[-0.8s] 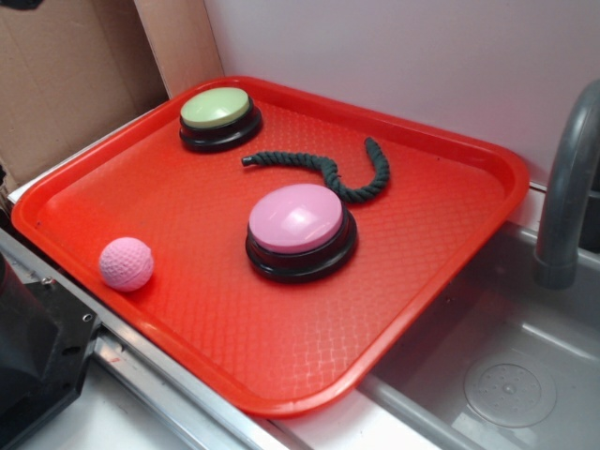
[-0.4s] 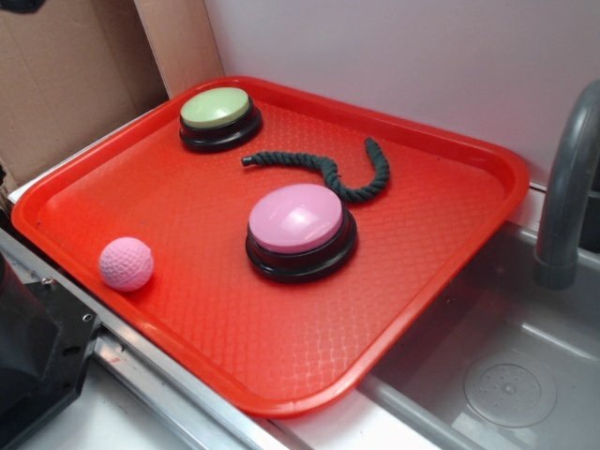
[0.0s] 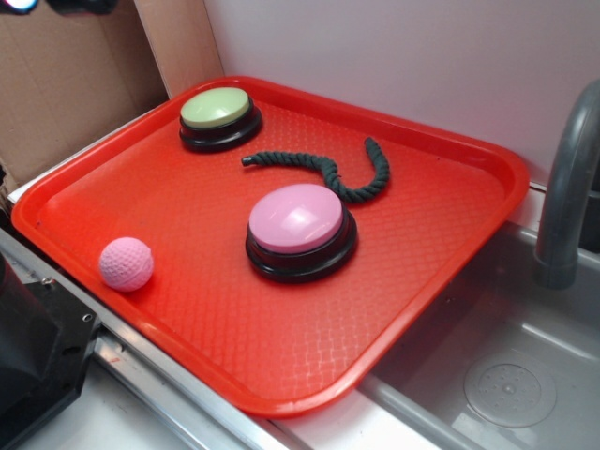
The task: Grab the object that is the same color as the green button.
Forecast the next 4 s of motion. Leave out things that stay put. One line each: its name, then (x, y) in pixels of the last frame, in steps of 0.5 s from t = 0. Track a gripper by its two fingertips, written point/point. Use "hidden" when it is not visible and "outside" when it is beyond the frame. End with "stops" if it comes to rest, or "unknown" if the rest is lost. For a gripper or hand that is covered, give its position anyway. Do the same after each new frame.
dark green rope: (333, 174) (333, 174) (333, 174) (333, 174) (333, 174) (333, 174) (335, 176) (328, 169) (273, 146)
robot's right gripper: (37, 19)/(100, 18) (131, 55)/(214, 38) (204, 108)/(274, 81) (234, 151)/(295, 124) (255, 171)/(312, 147) (265, 173)/(315, 151) (279, 169)/(305, 157) (271, 167)/(288, 161) (237, 85)/(257, 83)

